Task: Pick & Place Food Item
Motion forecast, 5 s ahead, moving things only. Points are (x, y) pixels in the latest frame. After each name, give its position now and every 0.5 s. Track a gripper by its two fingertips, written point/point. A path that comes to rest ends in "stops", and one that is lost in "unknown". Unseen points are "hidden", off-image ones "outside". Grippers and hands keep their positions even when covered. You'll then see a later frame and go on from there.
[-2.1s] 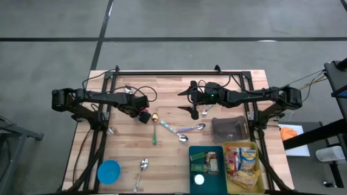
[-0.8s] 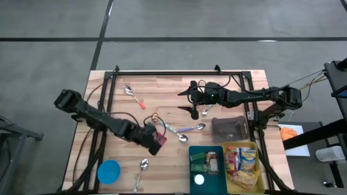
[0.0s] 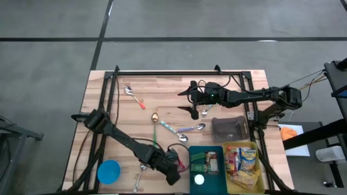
robot's left gripper: (171, 164)/(176, 173) (172, 169)/(177, 177) (171, 168)/(178, 178) (171, 167)/(179, 179) (170, 161)/(178, 173) (175, 147)/(182, 161) (179, 126)/(184, 141) (172, 115)/(178, 129) (158, 112)/(157, 128) (145, 100)/(146, 115) (146, 100)/(147, 115)

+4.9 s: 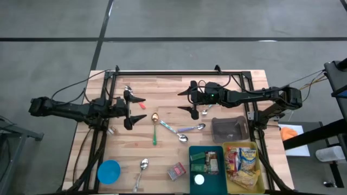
robot's left gripper: (146, 100)/(147, 115) (146, 103)/(147, 118) (146, 103)/(147, 117) (146, 104)/(147, 119) (146, 105)/(147, 119) (146, 107)/(147, 121) stops
robot's right gripper: (177, 107)/(178, 95) (177, 107)/(178, 95) (177, 107)/(178, 95) (177, 108)/(178, 97) (174, 115)/(173, 102) (182, 134)/(177, 122) (181, 143)/(177, 131) (177, 161)/(173, 148) (178, 171)/(175, 159) (177, 179)/(172, 163) (177, 179)/(172, 164)

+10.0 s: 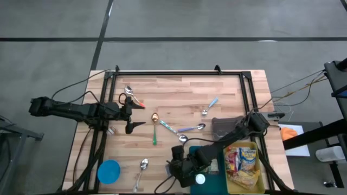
pink food box: (174, 168) (179, 165) (193, 161) (206, 159) (210, 159) (214, 159) stops
robot's right gripper: (174, 174)/(172, 162) (178, 172)/(176, 159) (193, 167)/(193, 155) (209, 162)/(212, 151) (213, 164)/(216, 153) (213, 165)/(216, 154) (212, 166)/(215, 154) (212, 166)/(214, 155) (212, 168)/(214, 153) (210, 169)/(213, 154) (200, 163)/(202, 146)

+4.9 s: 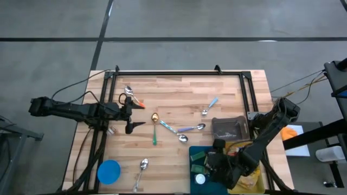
robot's left gripper: (144, 108)/(145, 123) (144, 109)/(145, 123) (144, 109)/(145, 123) (144, 109)/(145, 123) (144, 109)/(145, 123) (144, 109)/(145, 123) (144, 109)/(145, 123) (143, 112)/(145, 123) (130, 115)/(136, 125) (115, 122)/(125, 131) (115, 129)/(128, 135)
robot's right gripper: (203, 165)/(205, 149) (186, 157)/(185, 140) (172, 143)/(170, 127) (172, 123)/(172, 107) (184, 110)/(186, 95) stops

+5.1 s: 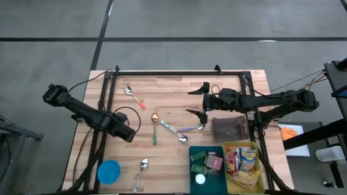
small clear jar: hidden hidden hidden hidden hidden hidden hidden (139, 112) (132, 113) hidden hidden
robot's left gripper: (115, 130)/(128, 136) (112, 135)/(126, 138) (112, 135)/(126, 138) (111, 133)/(125, 136) (109, 130)/(122, 135) (110, 130)/(122, 135) (114, 133)/(127, 138) (125, 136)/(138, 141) (131, 121)/(143, 127) (130, 115)/(142, 121) (131, 121)/(141, 130)

